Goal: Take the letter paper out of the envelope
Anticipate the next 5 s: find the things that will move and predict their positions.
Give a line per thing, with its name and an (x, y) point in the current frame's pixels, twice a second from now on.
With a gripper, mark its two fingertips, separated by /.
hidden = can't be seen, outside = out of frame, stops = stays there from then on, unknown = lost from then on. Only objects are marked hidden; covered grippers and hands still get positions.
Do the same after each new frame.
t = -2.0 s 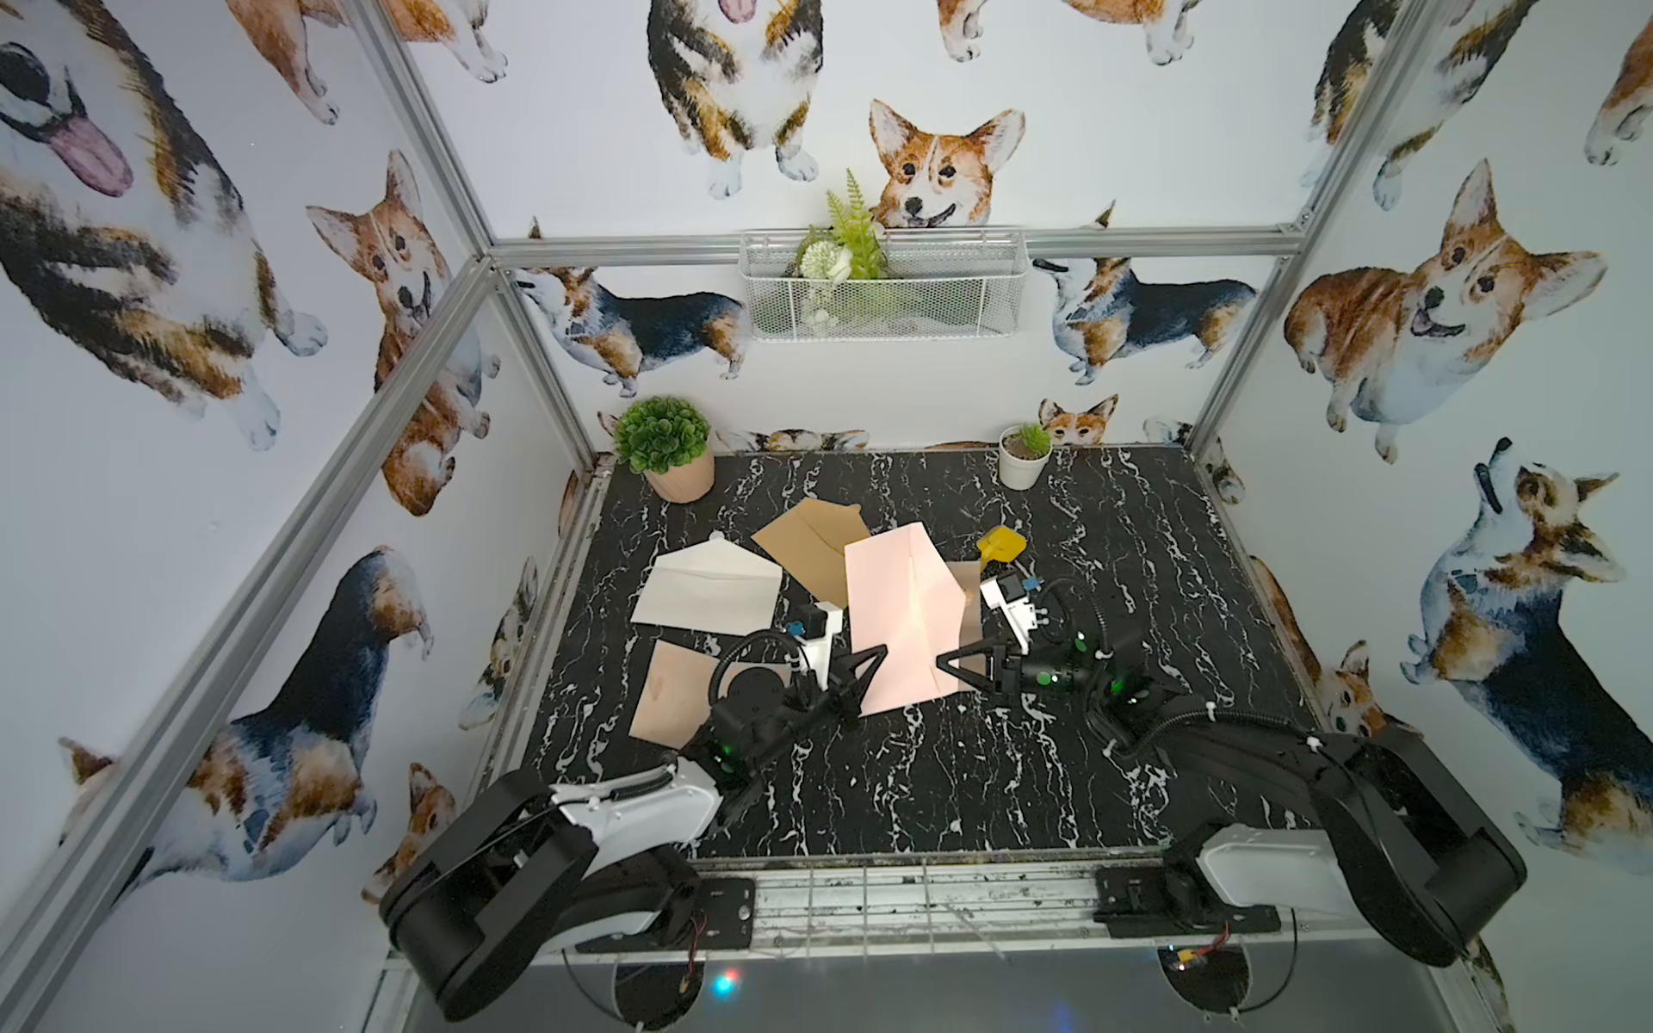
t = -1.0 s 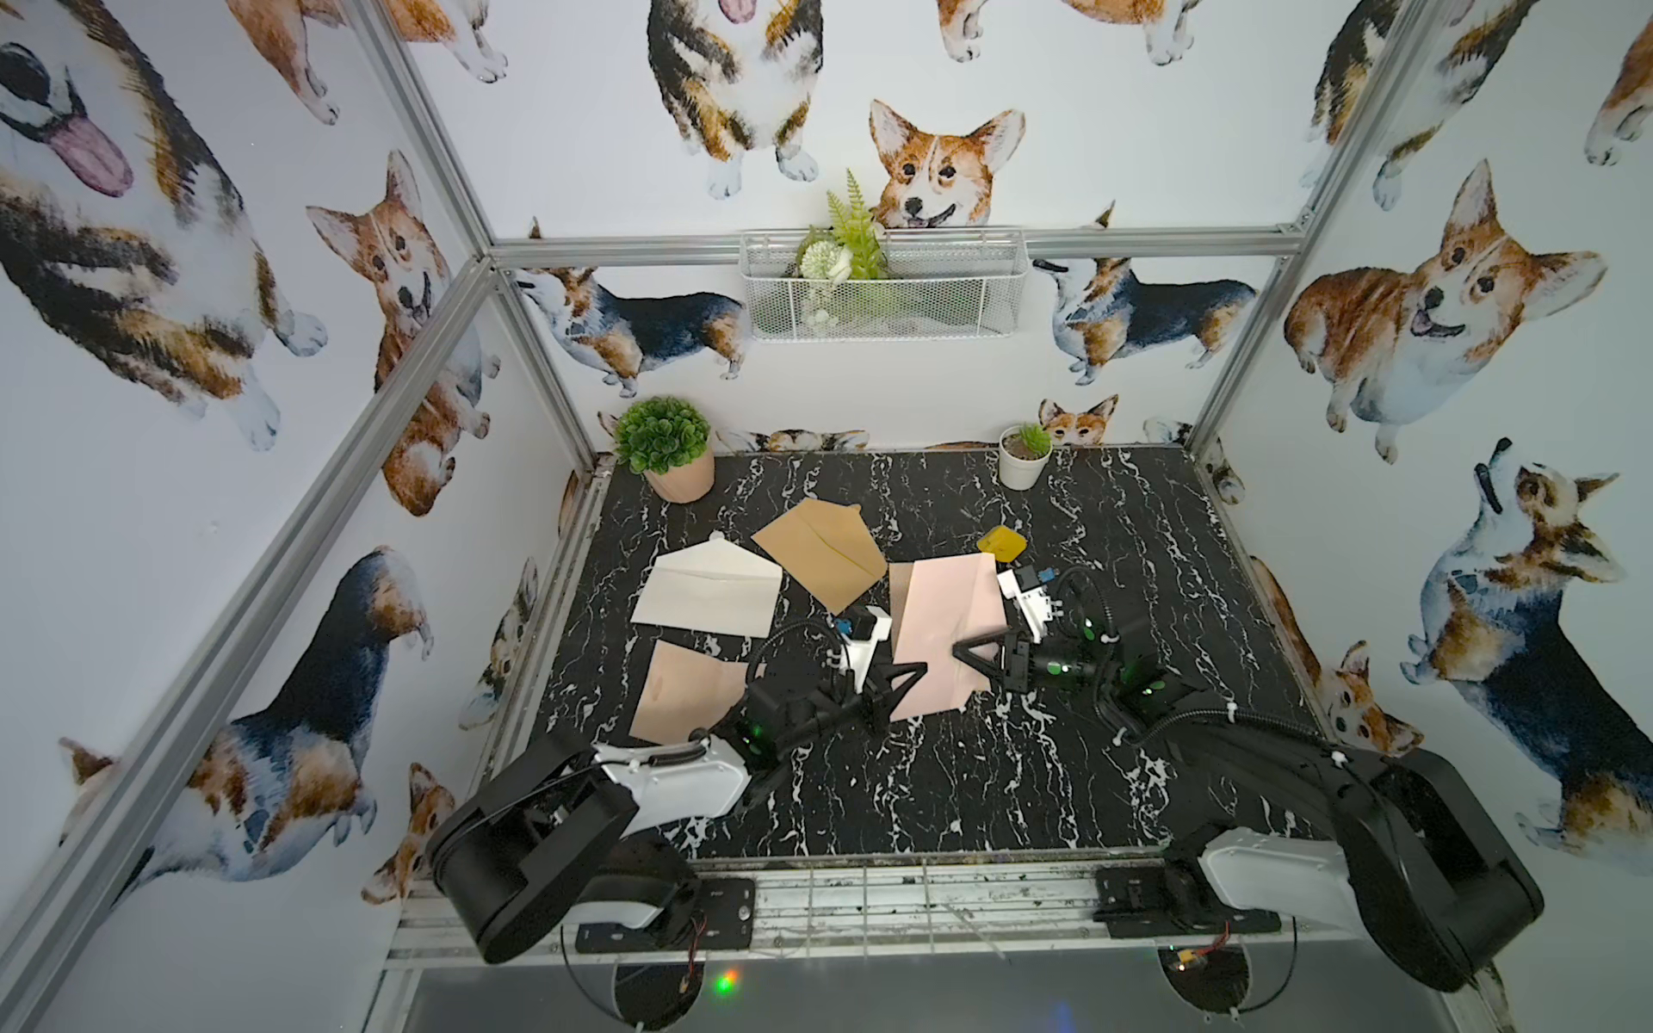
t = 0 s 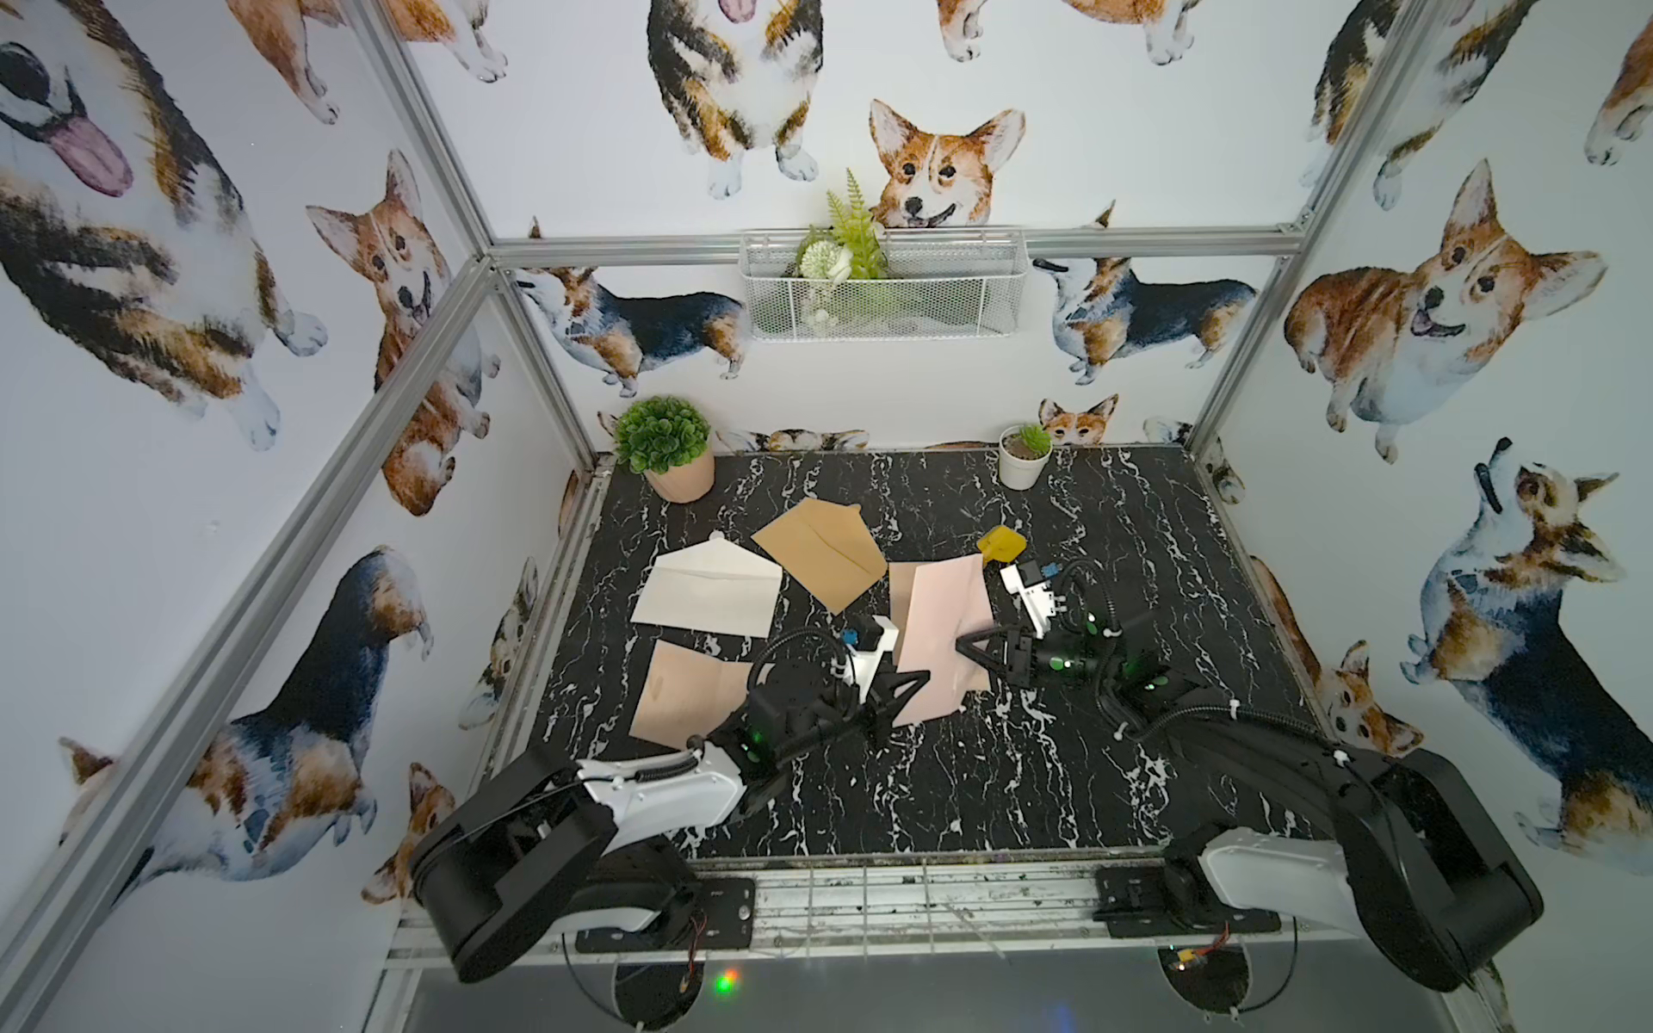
pink envelope: (940, 635) (938, 638) (940, 640) (940, 640) (938, 640) (925, 634) (898, 623) (846, 603) (815, 597) (816, 598) (858, 609)
cream letter paper: hidden hidden hidden hidden (940, 640) (950, 637) (956, 631) (922, 669) (883, 703) (867, 716) (862, 719)
robot's left gripper: (928, 674)/(928, 674) (927, 673)/(927, 674) (927, 673)/(928, 673) (925, 669)/(930, 674) (918, 663)/(930, 676) (913, 669)/(913, 669) (877, 651)/(877, 651) (826, 640)/(826, 640) (798, 640)/(799, 640) (797, 640)/(798, 640) (848, 652)/(849, 652)
robot's right gripper: (958, 645)/(961, 643) (955, 650)/(959, 648) (949, 646)/(955, 643) (948, 643)/(948, 643) (947, 644)/(947, 644) (957, 651)/(957, 651) (975, 641)/(975, 641) (950, 671)/(950, 671) (900, 705)/(900, 705) stops

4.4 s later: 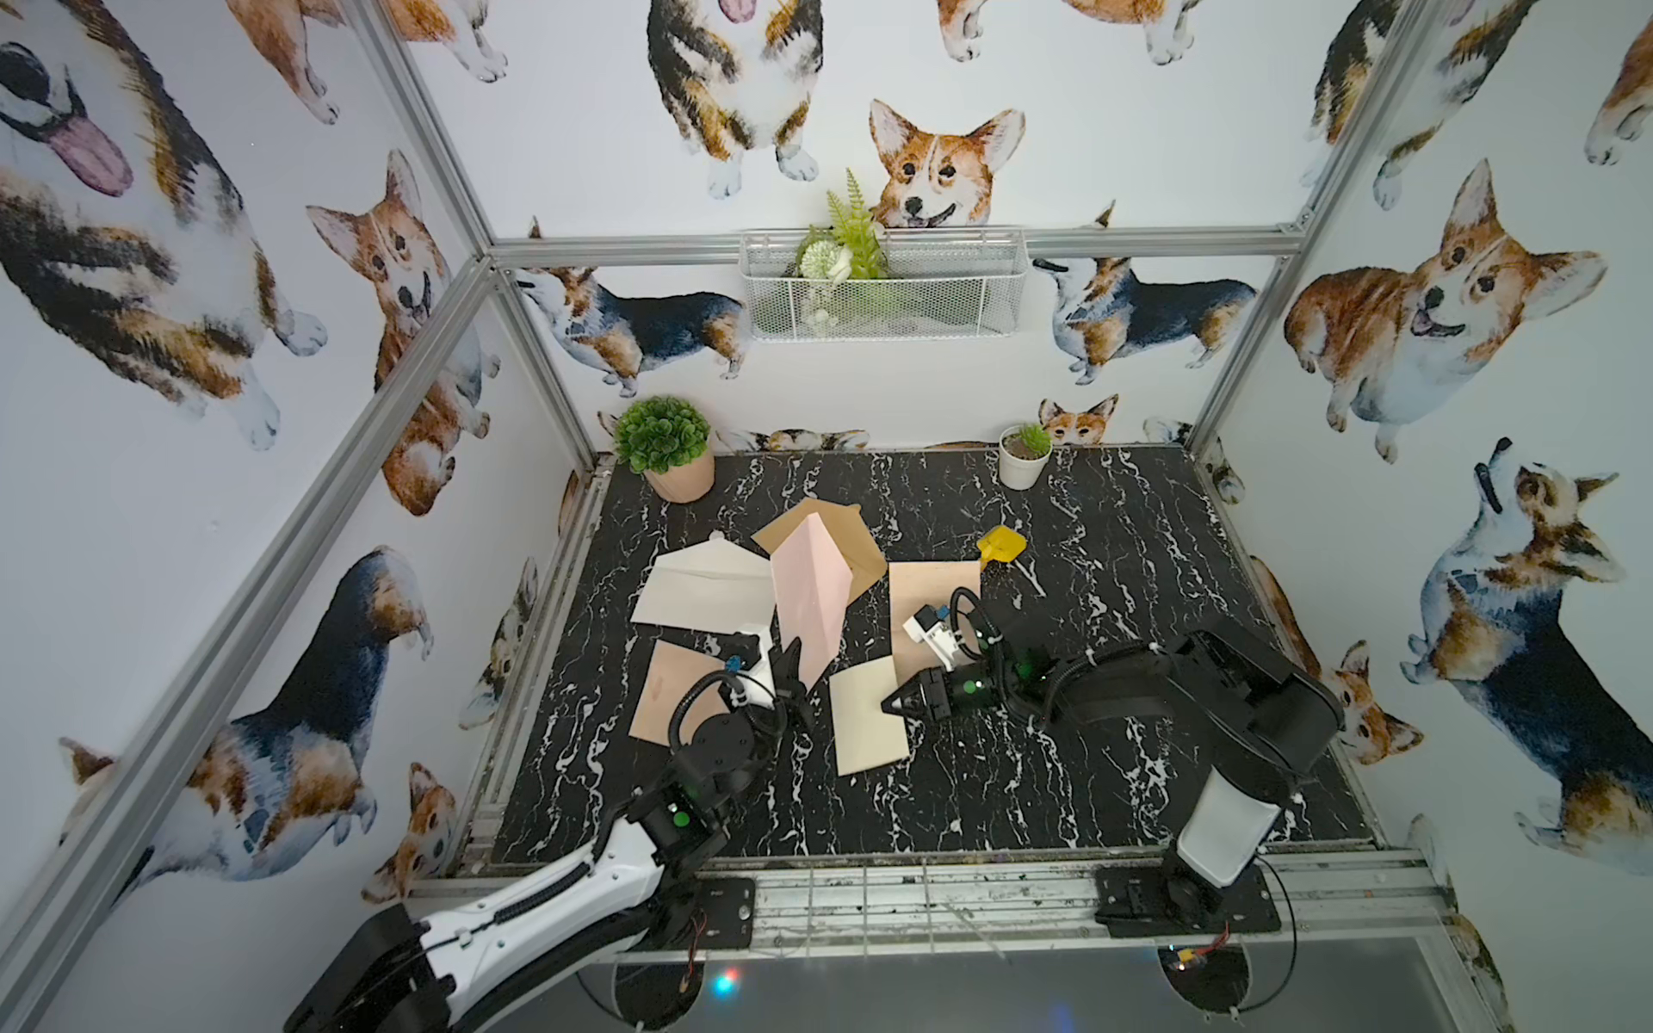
pink envelope: (811, 597) (853, 608) (882, 616) (895, 621) (908, 627) (917, 632) (983, 595) (1062, 547) (1102, 589) (1082, 607) (1077, 609)
robot's left gripper: (797, 640)/(797, 640) (845, 650)/(845, 651) (857, 653)/(857, 653) (867, 657)/(867, 657) (876, 661)/(876, 661) (884, 664)/(884, 665) (868, 653)/(877, 659) (822, 639)/(849, 649) stops
robot's right gripper: (884, 708)/(892, 706) (891, 697)/(902, 692) (903, 689)/(917, 680) (917, 679)/(934, 667) (932, 670)/(950, 655) (938, 663)/(946, 656) (950, 657)/(951, 657) (1068, 610)/(1068, 610) (1118, 635)/(1118, 635) (1109, 620)/(1122, 638) (1047, 686)/(1068, 693)

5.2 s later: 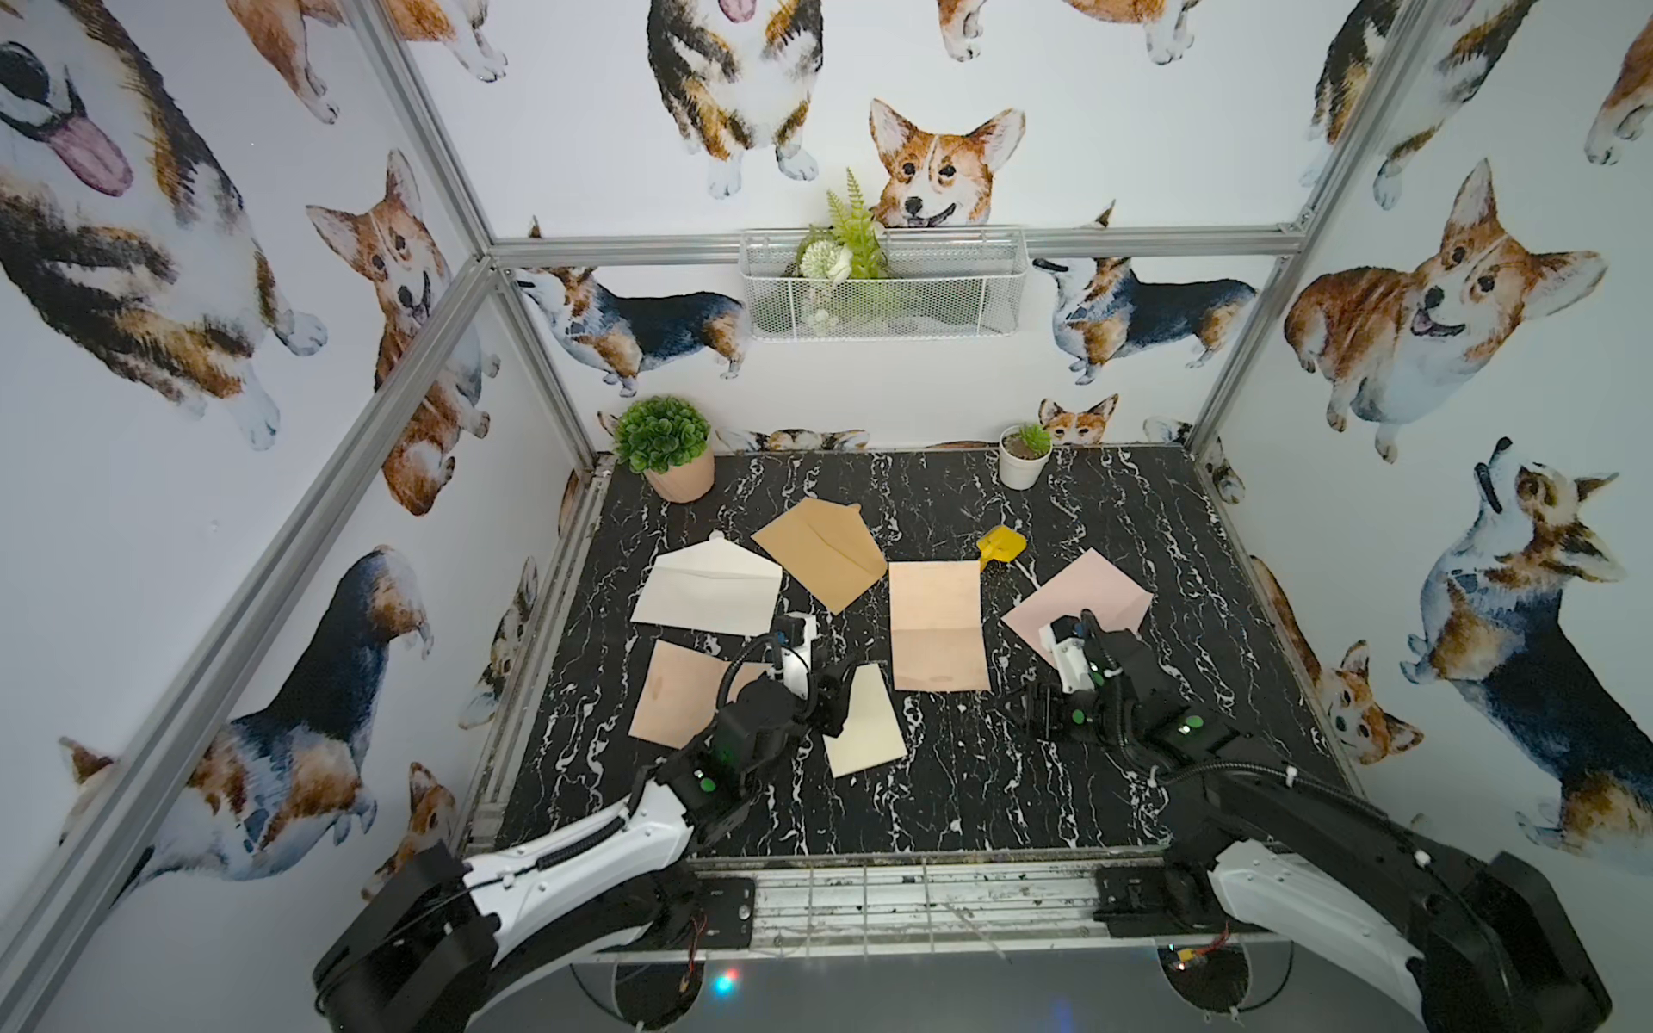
cream letter paper: (860, 721) (858, 721) (842, 723) (839, 721) (827, 737) (822, 741) (823, 737) (825, 728) stops
robot's left gripper: (827, 652)/(855, 658) (797, 729)/(821, 726) (807, 754)/(828, 751) (822, 740)/(843, 737) (812, 741)/(832, 738) (770, 764)/(806, 758) (786, 757)/(821, 749) (814, 733)/(847, 728) stops
robot's right gripper: (997, 703)/(1023, 704) (914, 706)/(935, 704) (865, 712)/(882, 708) (849, 716)/(864, 713) stops

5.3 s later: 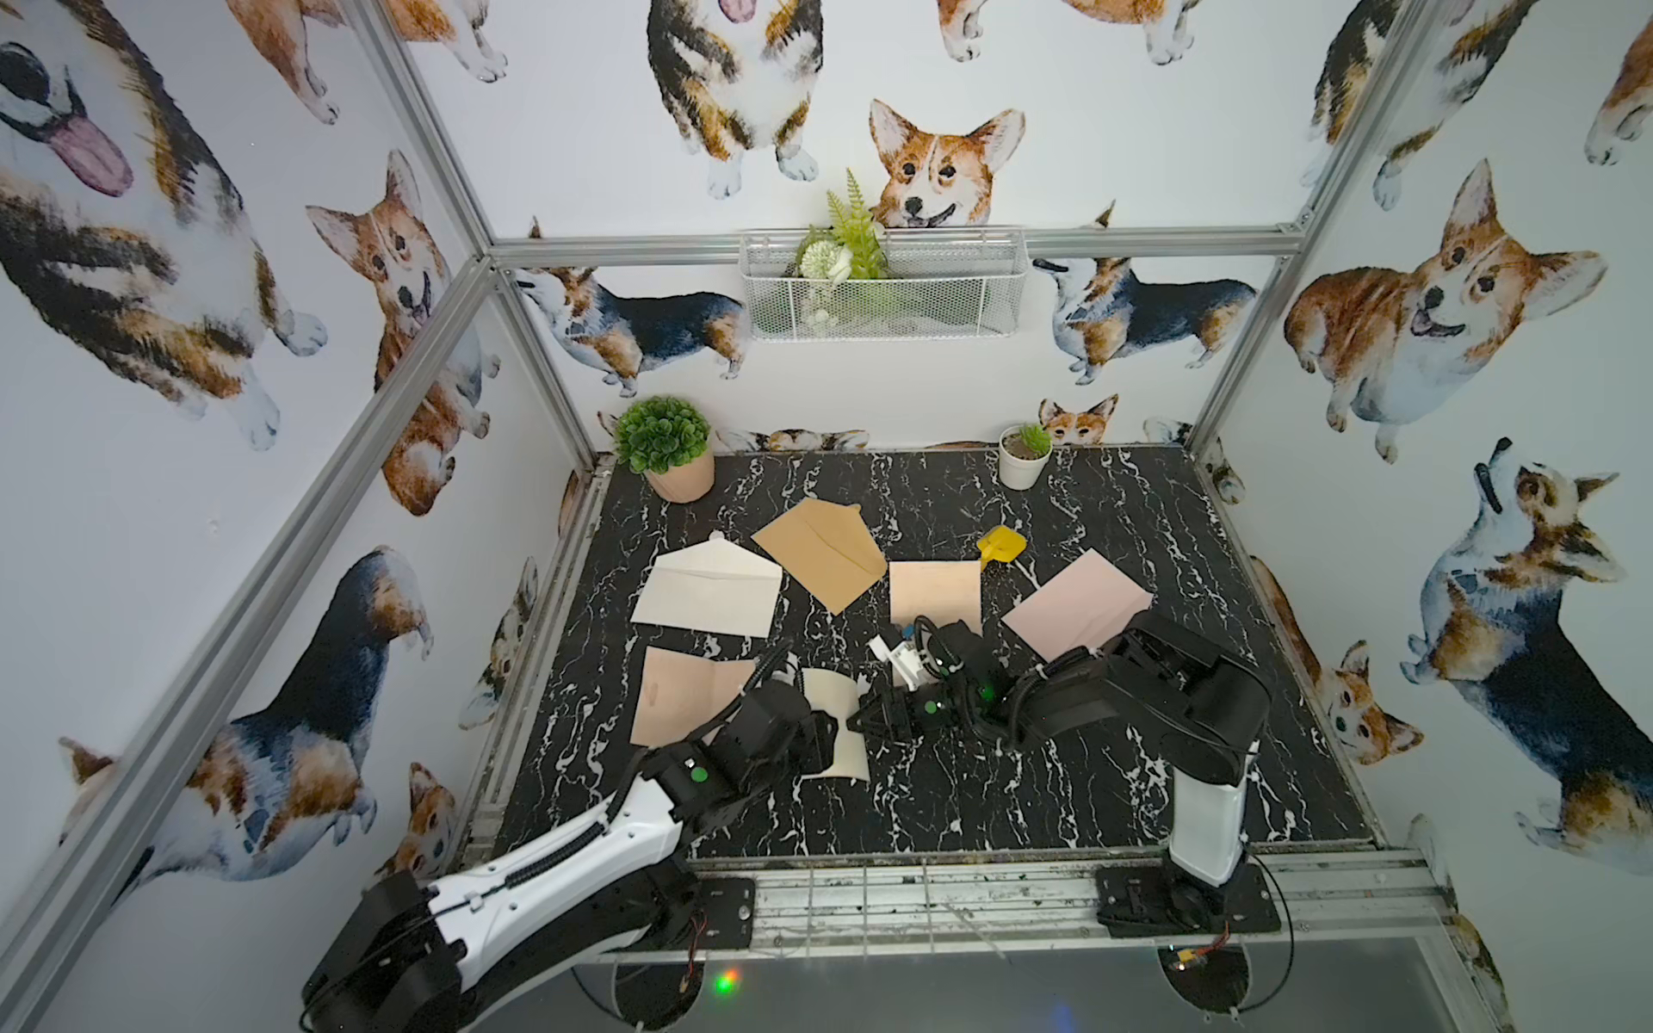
robot's left gripper: (804, 727)/(837, 723) (807, 720)/(841, 715) (810, 713)/(844, 708) (815, 707)/(849, 702) (826, 692)/(860, 689) (834, 694)/(867, 691) (835, 696)/(867, 693) (829, 703)/(863, 700) (808, 724)/(843, 722) (806, 713)/(842, 712) (803, 709)/(838, 708)
robot's right gripper: (851, 727)/(863, 724) (849, 729)/(860, 725) (847, 730)/(857, 726) (845, 730)/(855, 726) (846, 731)/(856, 728) (857, 734)/(867, 731) (881, 741)/(893, 739) (902, 744)/(918, 740) (873, 725)/(883, 724) stops

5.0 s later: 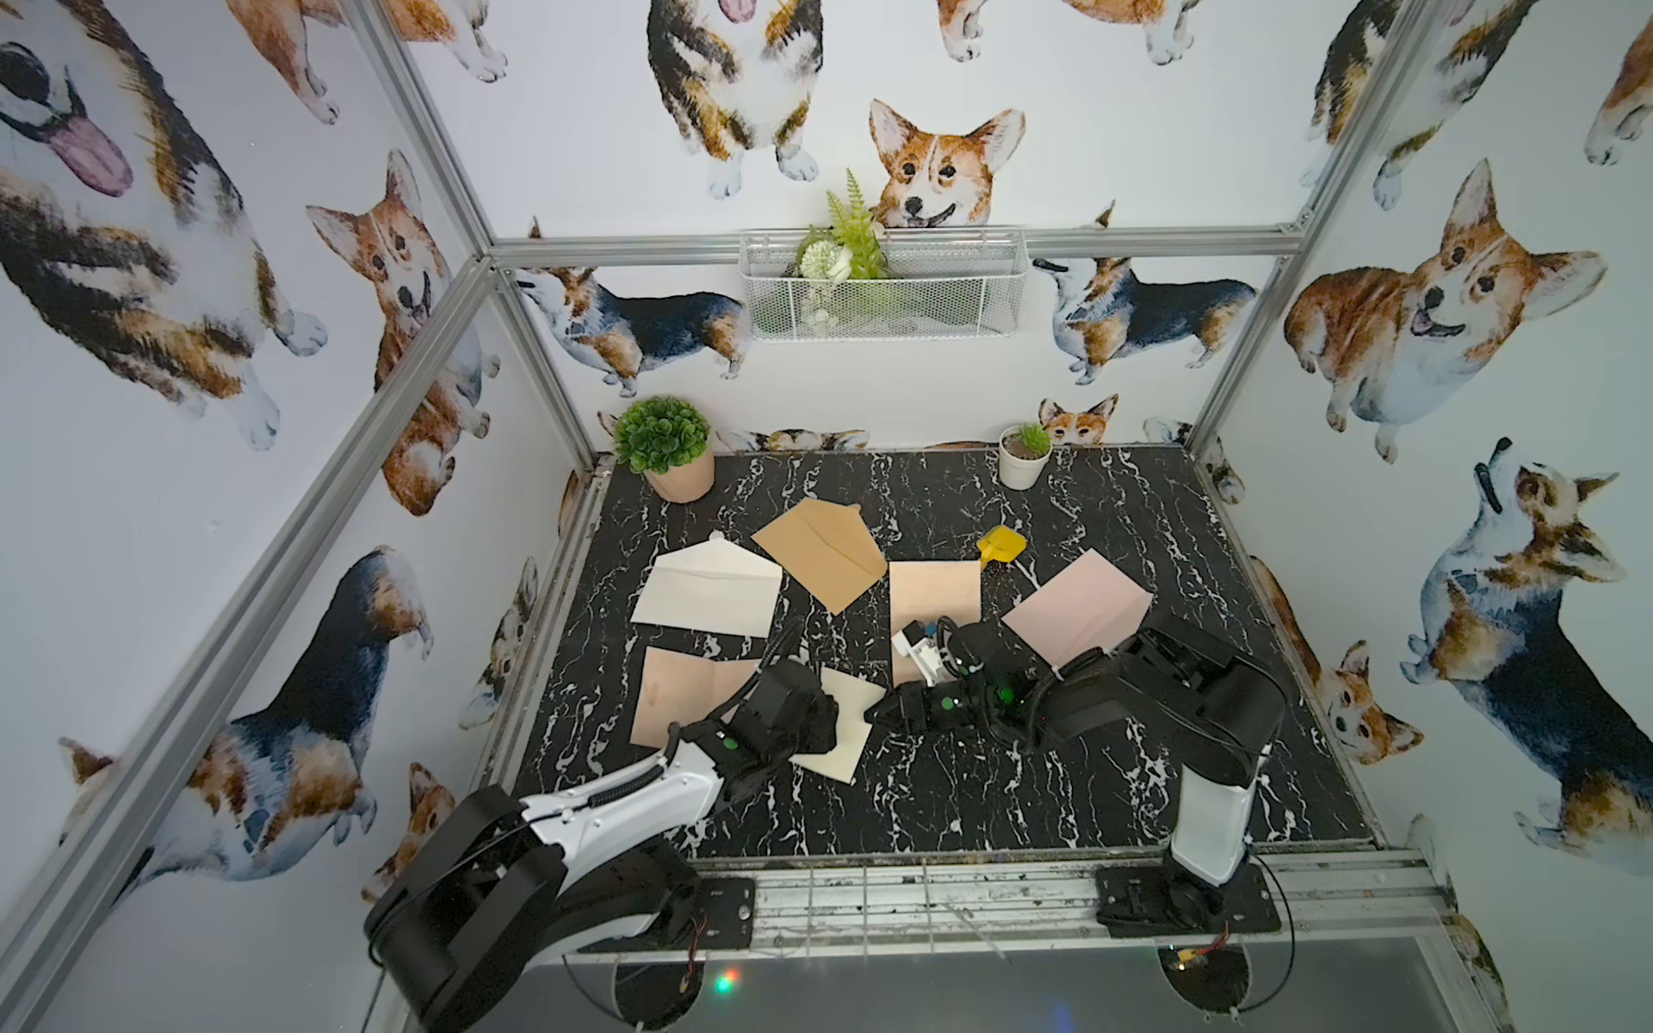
cream letter paper: (834, 723) (834, 725) (837, 728) (837, 726) (842, 726) (850, 723) (855, 721) (863, 716) (882, 706) (900, 695) (878, 709)
robot's right gripper: (867, 718)/(877, 718) (870, 715)/(881, 714) (873, 721)/(884, 721) (868, 719)/(880, 717) (863, 713)/(875, 712) (858, 710)/(869, 710) (848, 705)/(857, 706) (854, 709)/(854, 709) (878, 690)/(878, 690) (915, 701)/(915, 701) (888, 739)/(888, 739)

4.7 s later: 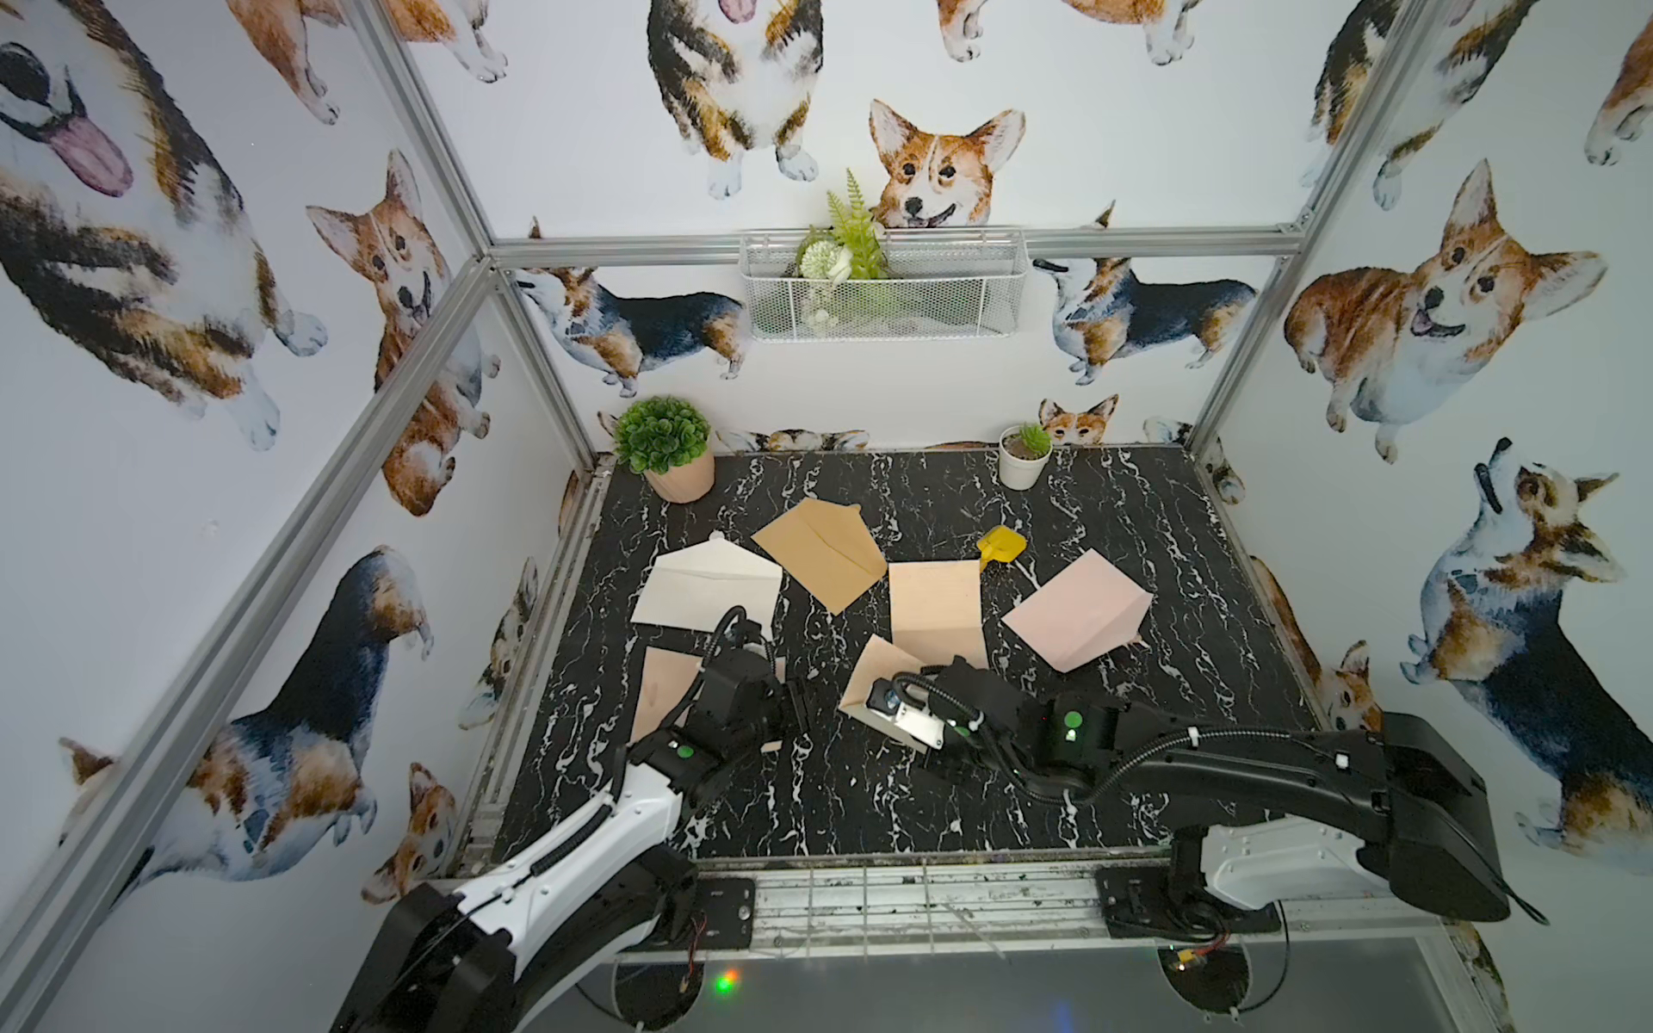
cream letter paper: (894, 695) (865, 721) (848, 723) (855, 726) (864, 736) (870, 748) (887, 754) (906, 761) (918, 766) (905, 754) (888, 736)
robot's left gripper: (787, 694)/(821, 686) (787, 702)/(820, 693) (793, 714)/(824, 706) (814, 723)/(840, 716) (844, 726)/(869, 722) (836, 718)/(862, 714) (832, 717)/(858, 712) (822, 714)/(848, 709) (830, 709)/(853, 706) (885, 714)/(895, 716) (858, 753)/(866, 754)
robot's right gripper: (901, 725)/(901, 725) (873, 752)/(873, 751) (847, 753)/(847, 753) (866, 765)/(866, 765) (875, 781)/(875, 781) (863, 814)/(863, 813) (855, 859)/(861, 821) (903, 845)/(907, 814) (924, 776)/(928, 769) (905, 742)/(905, 742) (876, 730)/(876, 730)

